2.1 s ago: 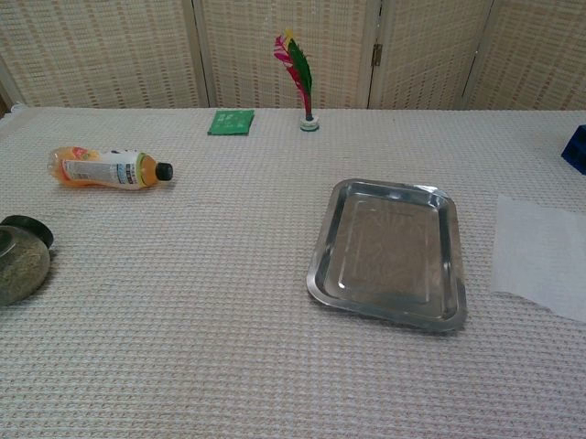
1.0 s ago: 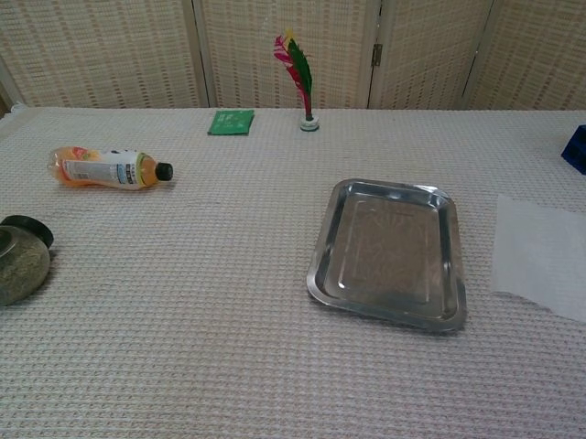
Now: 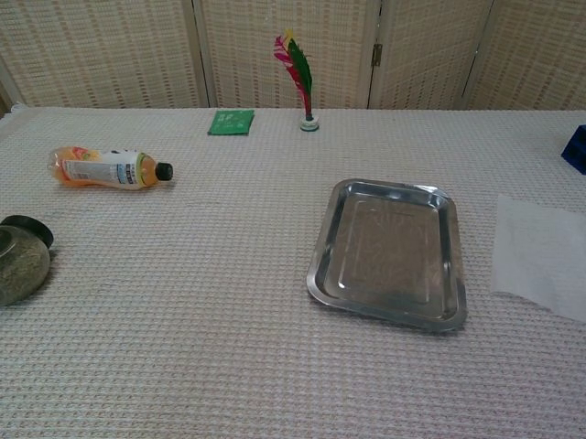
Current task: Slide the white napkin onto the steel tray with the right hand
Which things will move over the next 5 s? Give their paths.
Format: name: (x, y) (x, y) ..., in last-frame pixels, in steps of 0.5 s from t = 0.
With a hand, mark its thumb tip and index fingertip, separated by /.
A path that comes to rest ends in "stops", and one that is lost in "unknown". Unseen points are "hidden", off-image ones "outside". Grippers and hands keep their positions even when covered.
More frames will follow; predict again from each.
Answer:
white napkin: (555, 257) (555, 257) (553, 256) (550, 254) (548, 251) (540, 241) (541, 215) (510, 193) (430, 163) (414, 180) (425, 227)
black and silver robot hand: outside outside outside (584, 312)/(584, 279) (584, 305)/(584, 277) (584, 287)/(584, 268) (584, 229)/(584, 214) (568, 186)/(564, 173) (483, 142)/(478, 130) (485, 188)/(478, 178) (501, 254)/(495, 245)

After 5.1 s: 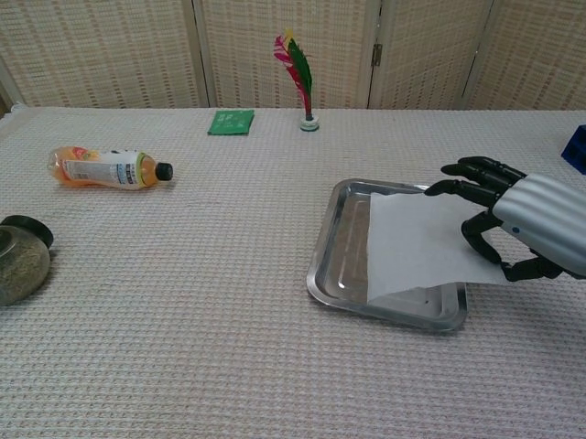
white napkin: (428, 241) (413, 240) (409, 240) (409, 240) (405, 244) (402, 250) (399, 252) stops
black and silver robot hand: (504, 270)/(497, 262) (486, 266)/(480, 258) (482, 269)/(474, 262) (481, 268)/(450, 245) (476, 275)/(383, 199) (472, 281)/(380, 216) (477, 255)/(387, 195) (508, 238)/(420, 180) (548, 281)/(462, 253) (532, 300)/(454, 273) (499, 302)/(429, 277)

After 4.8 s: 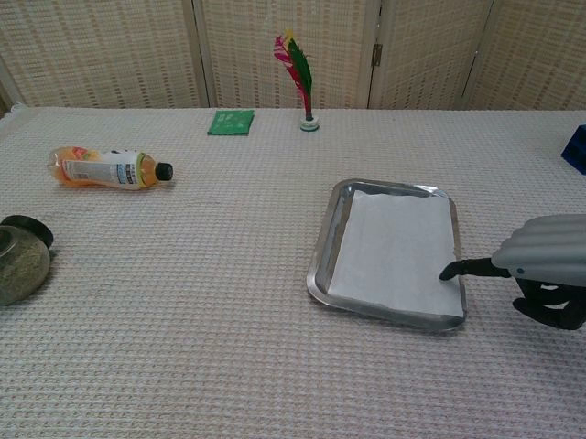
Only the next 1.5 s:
white napkin: (397, 252) (391, 251) (382, 248) (383, 249)
black and silver robot hand: (513, 303)/(440, 277) (484, 302)/(414, 278) (485, 285)/(416, 256) (523, 238)/(452, 197)

